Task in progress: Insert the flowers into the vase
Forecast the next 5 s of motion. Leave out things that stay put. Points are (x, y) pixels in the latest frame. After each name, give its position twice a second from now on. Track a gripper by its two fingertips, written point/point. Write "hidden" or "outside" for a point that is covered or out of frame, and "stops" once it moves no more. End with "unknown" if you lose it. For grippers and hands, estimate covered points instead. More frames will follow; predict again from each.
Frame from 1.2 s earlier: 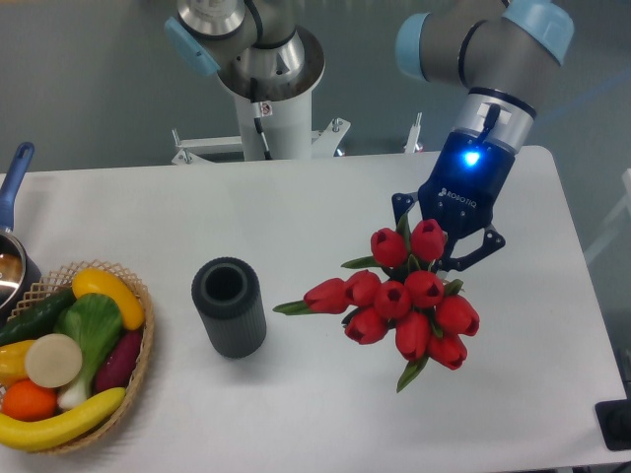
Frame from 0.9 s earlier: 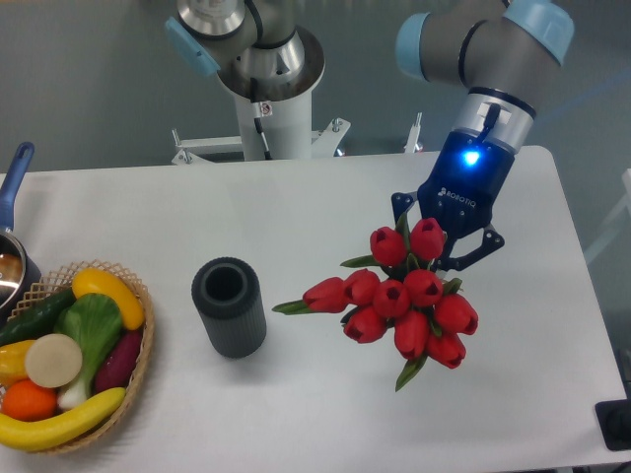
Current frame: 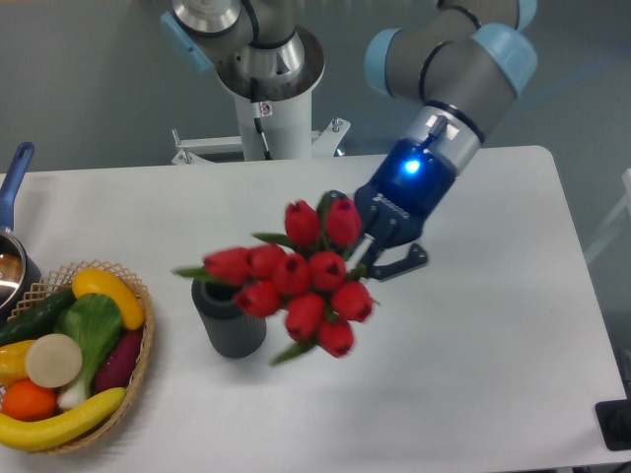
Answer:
red tulip bouquet: (299, 276) (214, 207) (188, 196) (183, 210) (188, 234) (194, 252) (196, 257) (199, 269) (199, 282) stops
gripper: (340, 298)/(328, 290) (243, 255)/(233, 244) (214, 245)/(206, 234) (207, 252)/(198, 241) (210, 265)/(200, 252) (214, 281)/(205, 268) (215, 284)/(206, 272) (218, 291)/(210, 278) (224, 295)/(209, 274) (238, 299)/(214, 266) (280, 297)/(242, 254)

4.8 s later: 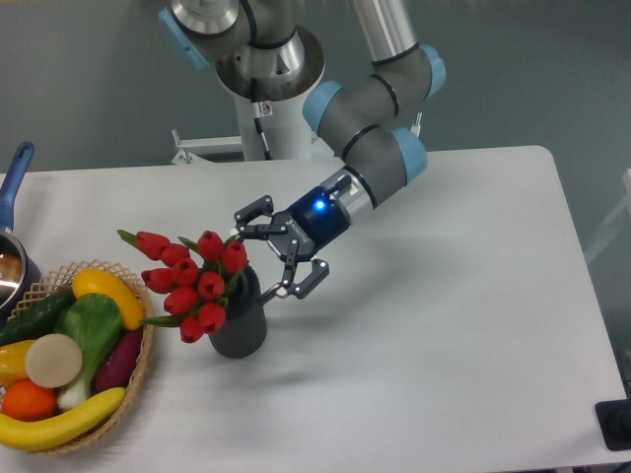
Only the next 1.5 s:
gripper: (259, 300)/(223, 254) (356, 286)/(309, 251) (522, 237)/(462, 220) (594, 144)/(529, 137)

